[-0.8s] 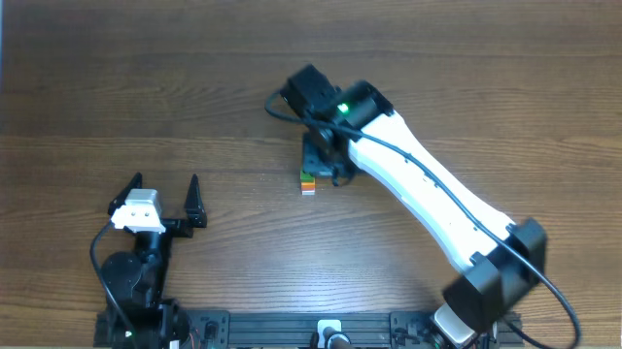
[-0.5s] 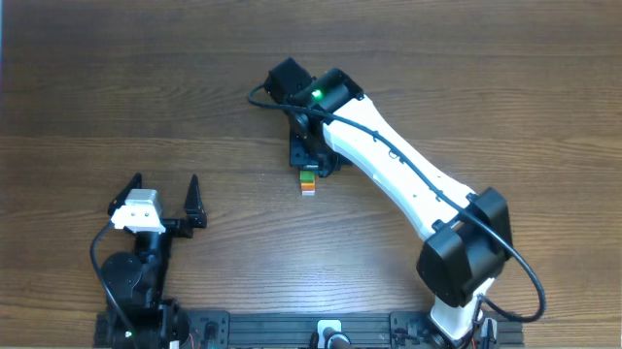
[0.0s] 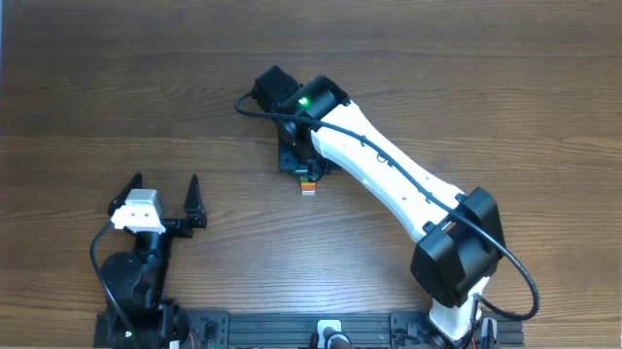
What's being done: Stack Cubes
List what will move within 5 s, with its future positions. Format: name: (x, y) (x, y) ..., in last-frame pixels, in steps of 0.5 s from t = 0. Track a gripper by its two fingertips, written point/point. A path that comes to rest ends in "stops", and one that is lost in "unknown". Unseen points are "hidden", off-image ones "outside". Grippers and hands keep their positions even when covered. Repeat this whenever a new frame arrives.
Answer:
robot's right gripper: (306, 168)/(313, 168) (304, 168)/(311, 168) (302, 168)/(309, 168) (302, 168)/(309, 168) (302, 170)/(309, 169) (286, 170)/(325, 169) (277, 152)/(325, 150) (360, 34)/(414, 33) (438, 24)/(498, 22) (461, 98)/(528, 99) (447, 175)/(511, 173)

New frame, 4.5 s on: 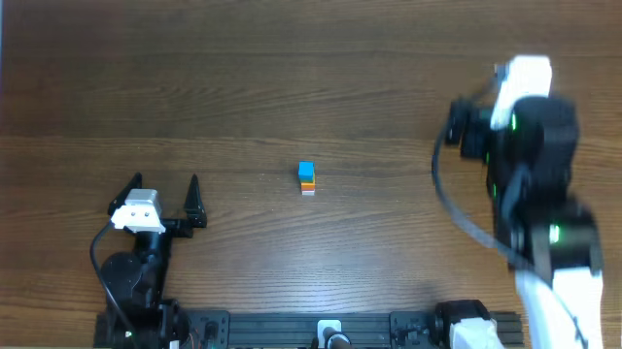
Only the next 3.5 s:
robot's right gripper: (461, 98)/(528, 99) (447, 175)/(511, 173) (429, 179)/(487, 174) (424, 171)/(483, 164) (420, 180)/(473, 175) stops

